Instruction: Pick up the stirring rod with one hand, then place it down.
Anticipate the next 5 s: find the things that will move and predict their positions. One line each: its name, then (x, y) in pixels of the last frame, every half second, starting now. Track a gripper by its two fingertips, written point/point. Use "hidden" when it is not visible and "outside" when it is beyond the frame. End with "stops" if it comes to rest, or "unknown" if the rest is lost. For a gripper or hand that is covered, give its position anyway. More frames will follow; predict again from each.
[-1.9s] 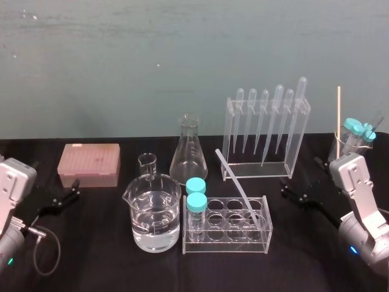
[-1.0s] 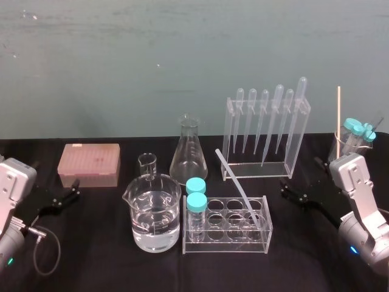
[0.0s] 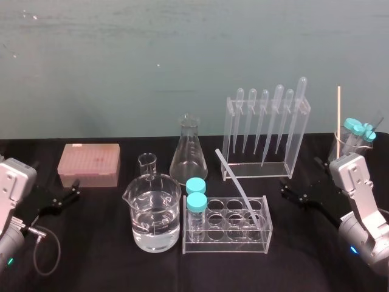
translucent white stirring rod: (241, 192) (241, 192) (241, 192) (241, 192) (241, 192) (241, 192) (241, 191) (241, 190) (246, 170) (251, 150) (257, 130)
robot's right gripper: (282, 178)/(314, 161) (288, 143)/(324, 128) (247, 109)/(284, 87) (205, 155)/(232, 134) (210, 167)/(237, 148) (208, 173)/(234, 153) (210, 171)/(232, 155) (217, 166)/(226, 160) (222, 164)/(224, 163) (228, 138)/(231, 136) (245, 103)/(248, 101)

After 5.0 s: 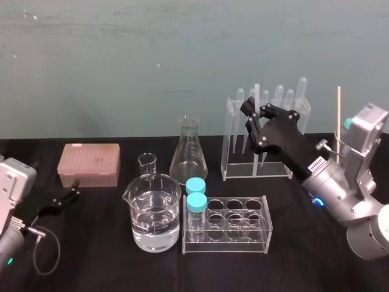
translucent white stirring rod: (257, 130) (260, 139) (261, 142) stops
robot's right gripper: (245, 103)/(248, 101) (250, 116)/(253, 114) stops

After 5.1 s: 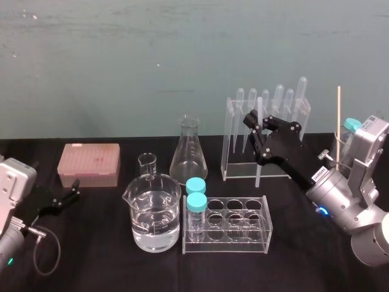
translucent white stirring rod: (260, 142) (253, 154) (248, 165) (244, 178) (243, 181) (241, 187) stops
robot's right gripper: (247, 116)/(249, 114) (238, 130)/(240, 127) (232, 140)/(235, 138) (225, 155)/(227, 153) (225, 157)/(227, 155) (222, 158)/(228, 152) (215, 163)/(232, 146) (215, 146)/(241, 124) (259, 115)/(292, 98) (269, 158)/(299, 143) (269, 158)/(300, 144)

